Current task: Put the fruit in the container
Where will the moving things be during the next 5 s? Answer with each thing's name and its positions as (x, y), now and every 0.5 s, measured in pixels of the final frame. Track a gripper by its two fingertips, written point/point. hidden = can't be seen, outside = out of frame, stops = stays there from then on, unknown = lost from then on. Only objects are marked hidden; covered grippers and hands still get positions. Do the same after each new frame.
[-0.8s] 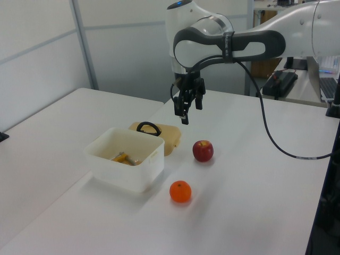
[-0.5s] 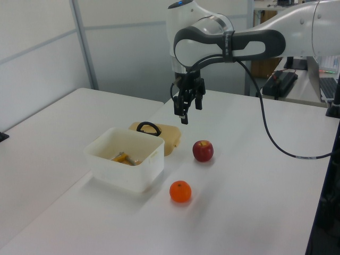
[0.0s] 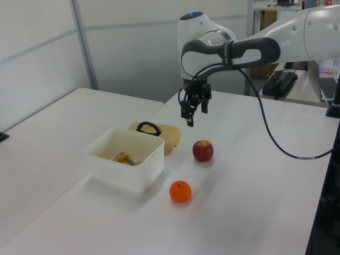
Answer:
red apple: (203, 151) (203, 151) (203, 151) (202, 152) (200, 146) (184, 114) (153, 129) (146, 151) (146, 156) stops
gripper: (204, 113)/(191, 126) (210, 118)/(198, 130) (211, 134)/(199, 147) (209, 144)/(198, 158) (207, 140)/(197, 152) (193, 110)/(179, 118) (160, 123)/(142, 128) (153, 136)/(132, 143) (165, 134)/(146, 146) (175, 162)/(158, 177) (182, 176)/(167, 193)

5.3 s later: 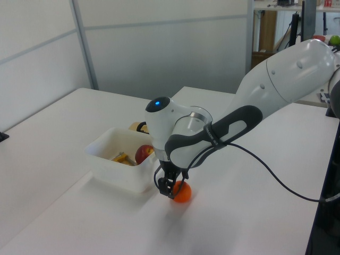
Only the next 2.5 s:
orange: (180, 191) (180, 190) (160, 156) (151, 141) (142, 150) hidden
gripper: (185, 179)/(171, 197) (186, 183)/(175, 198) (168, 153)/(154, 165) (159, 138)/(142, 147) (150, 141)/(131, 149) (161, 139)/(143, 151)

